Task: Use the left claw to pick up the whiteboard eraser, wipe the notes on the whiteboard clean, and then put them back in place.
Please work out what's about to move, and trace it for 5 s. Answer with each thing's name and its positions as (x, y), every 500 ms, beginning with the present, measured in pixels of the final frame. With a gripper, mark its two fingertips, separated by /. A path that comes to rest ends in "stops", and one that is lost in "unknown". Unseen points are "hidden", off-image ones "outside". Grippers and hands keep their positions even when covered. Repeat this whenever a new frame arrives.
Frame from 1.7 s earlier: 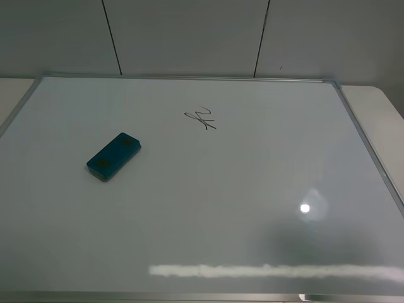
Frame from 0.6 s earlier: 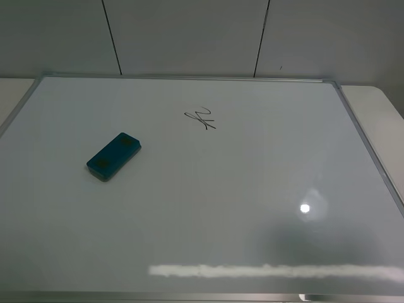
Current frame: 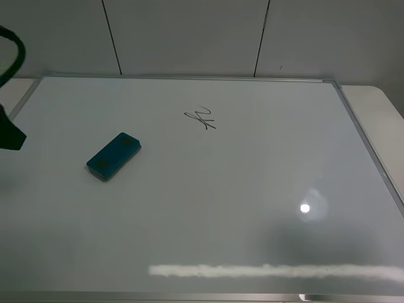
teal whiteboard eraser: (114, 157) (114, 157) (114, 157) (114, 157) (114, 157) (114, 157) (113, 155) (112, 155) (113, 135) (131, 114) (156, 109)
black robot gripper: (23, 143)/(1, 126) (61, 145)/(37, 128) (99, 148)/(72, 131) (122, 155)/(93, 137) (125, 166)/(97, 147) (126, 172)/(99, 151) (126, 163)/(103, 150) (126, 161)/(105, 149) (127, 139)/(105, 127) (148, 116)/(125, 106) (173, 113)/(150, 103)

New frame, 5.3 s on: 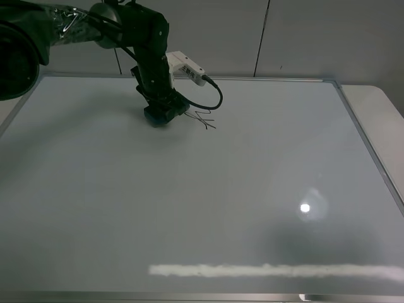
teal whiteboard eraser: (166, 108) (192, 120) (214, 130) (212, 131) (192, 116) (172, 106) (198, 116) (189, 110) (177, 104) (167, 100) (203, 117)
black robot gripper: (182, 112)/(159, 102) (208, 125)/(184, 114) (230, 138)/(205, 125) (228, 139)/(204, 126) (207, 122)/(184, 111) (187, 113)/(165, 102) (212, 125)/(190, 112) (203, 119)/(181, 106) (189, 111)/(169, 99) (180, 106)/(159, 95) (217, 126)/(195, 113)

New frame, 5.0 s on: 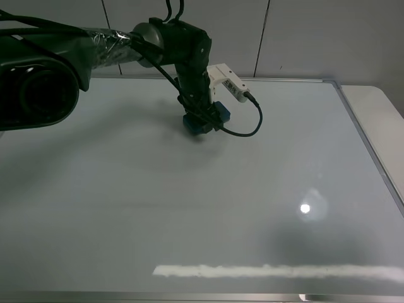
teal whiteboard eraser: (206, 119) (205, 120) (163, 97) (128, 75) (97, 106) (66, 136) (63, 154) (65, 161) (66, 164) stops
black robot gripper: (220, 128)/(198, 114) (220, 127)/(196, 115) (181, 101)/(157, 90) (147, 77)/(120, 66) (113, 111)/(88, 99) (80, 144)/(55, 131) (77, 164)/(52, 149) (78, 170)/(52, 155) (81, 170)/(52, 153) (84, 169)/(51, 149) outside

